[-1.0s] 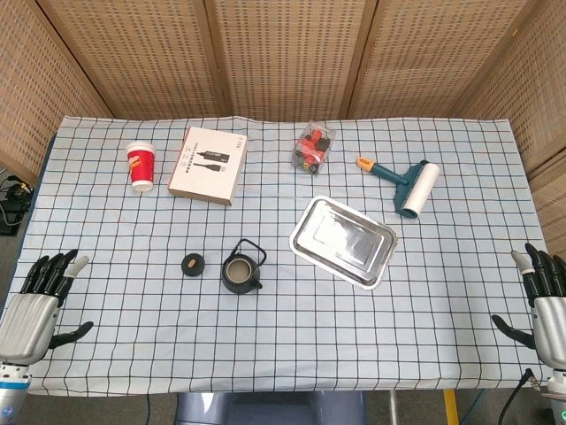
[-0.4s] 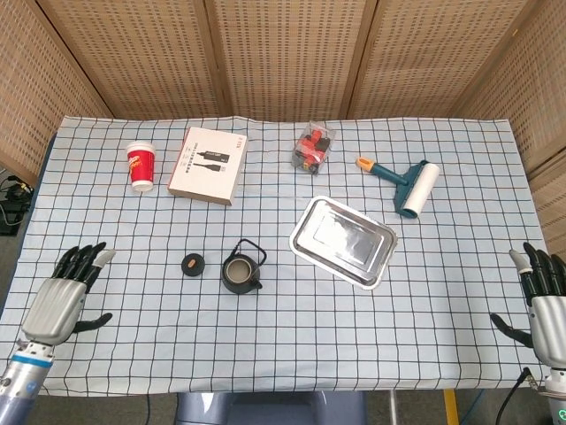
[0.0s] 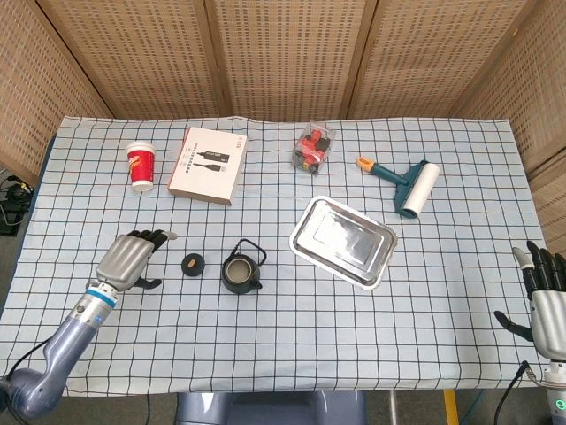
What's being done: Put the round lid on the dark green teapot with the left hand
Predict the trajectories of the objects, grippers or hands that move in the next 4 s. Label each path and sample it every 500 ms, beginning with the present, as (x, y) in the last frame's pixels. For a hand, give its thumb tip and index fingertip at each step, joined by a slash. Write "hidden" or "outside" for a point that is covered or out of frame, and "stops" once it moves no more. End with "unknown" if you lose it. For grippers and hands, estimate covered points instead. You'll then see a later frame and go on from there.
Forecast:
round dark lid with orange knob: (193, 265) (193, 265) (193, 265) (193, 265) (192, 265) (195, 259) (217, 263) (233, 271) (238, 269)
left hand: (160, 282)/(176, 236) (178, 282)/(197, 245) (186, 282)/(204, 248) (191, 280)/(206, 252) (192, 279)/(204, 252) (196, 274)/(206, 246) (215, 279)/(230, 250) (228, 286)/(247, 254) (227, 284)/(257, 239)

